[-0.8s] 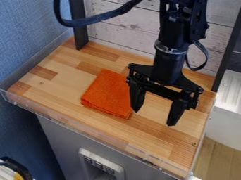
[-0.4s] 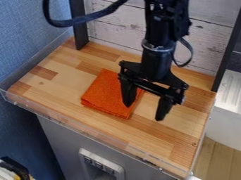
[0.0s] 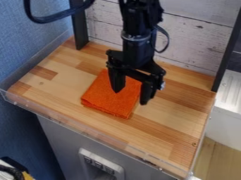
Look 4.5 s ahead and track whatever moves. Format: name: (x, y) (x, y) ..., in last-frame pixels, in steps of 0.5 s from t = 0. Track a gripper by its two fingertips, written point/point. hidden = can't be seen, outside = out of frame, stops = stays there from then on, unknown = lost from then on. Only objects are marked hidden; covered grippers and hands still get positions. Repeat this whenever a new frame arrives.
orange folded cloth: (114, 94) (114, 94) (114, 94) (114, 94) (114, 94) (114, 94) (114, 91) (114, 88) (115, 85) (115, 83)
black robot gripper: (117, 92)/(143, 104) (111, 82)/(132, 93) (111, 83)/(124, 91) (110, 85)/(116, 88) (112, 86)/(115, 88) (110, 86)/(114, 88) (108, 84)/(112, 85) (112, 74)/(120, 76) (116, 61)/(132, 66) (119, 51)/(141, 57)

